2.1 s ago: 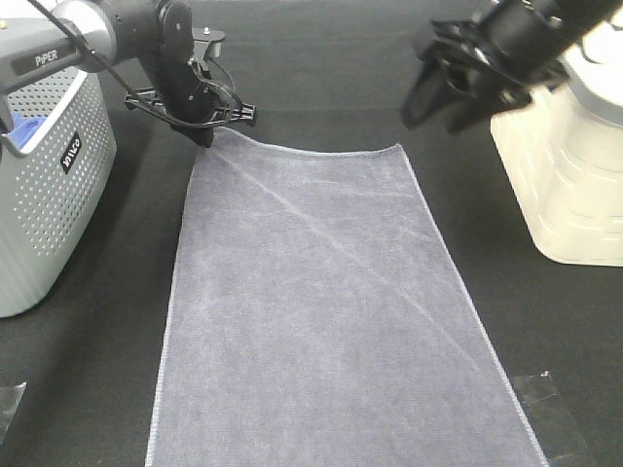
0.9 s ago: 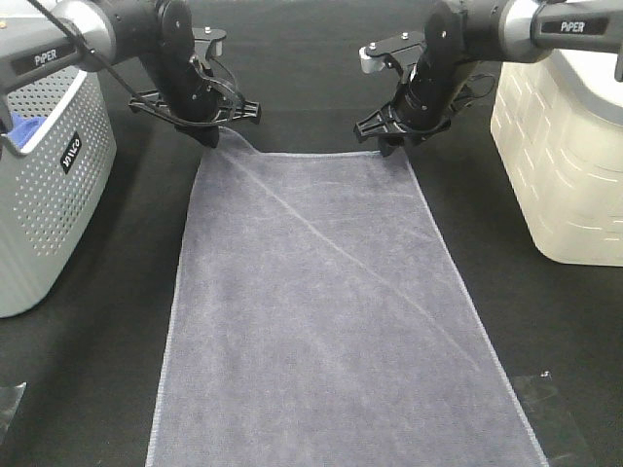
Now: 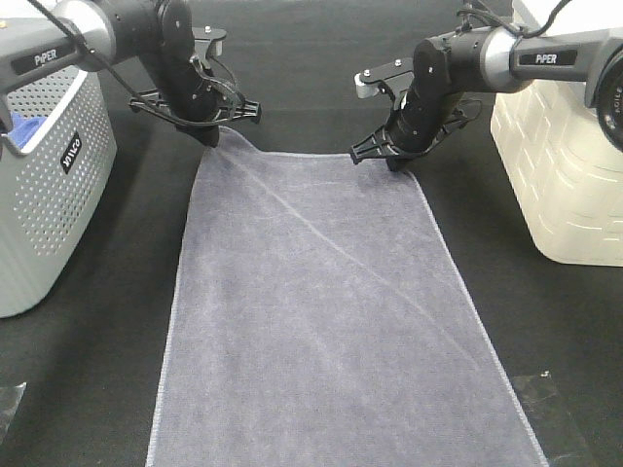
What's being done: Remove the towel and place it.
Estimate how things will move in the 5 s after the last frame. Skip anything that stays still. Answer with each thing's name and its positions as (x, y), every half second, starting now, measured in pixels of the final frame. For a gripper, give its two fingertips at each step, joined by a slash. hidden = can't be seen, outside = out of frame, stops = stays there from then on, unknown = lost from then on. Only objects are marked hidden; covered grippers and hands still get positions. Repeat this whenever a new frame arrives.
grey towel: (327, 325) (326, 314) (324, 297) (323, 291) (322, 294) (322, 301) stops
left gripper: (211, 146)/(216, 144) (208, 132)/(213, 130) (224, 83)/(229, 81) (234, 85)/(239, 83) (232, 98)/(237, 95) (228, 106)/(241, 85) (222, 100)/(236, 79) (219, 36)/(237, 21) outside outside outside
right gripper: (393, 170)/(399, 168) (405, 130)/(410, 128) (406, 84)/(411, 83) (398, 88)/(403, 87) (399, 97)/(404, 96) (394, 105)/(404, 100) (398, 76)/(408, 72) (413, 12)/(429, 8) outside outside (531, 47)/(605, 43)

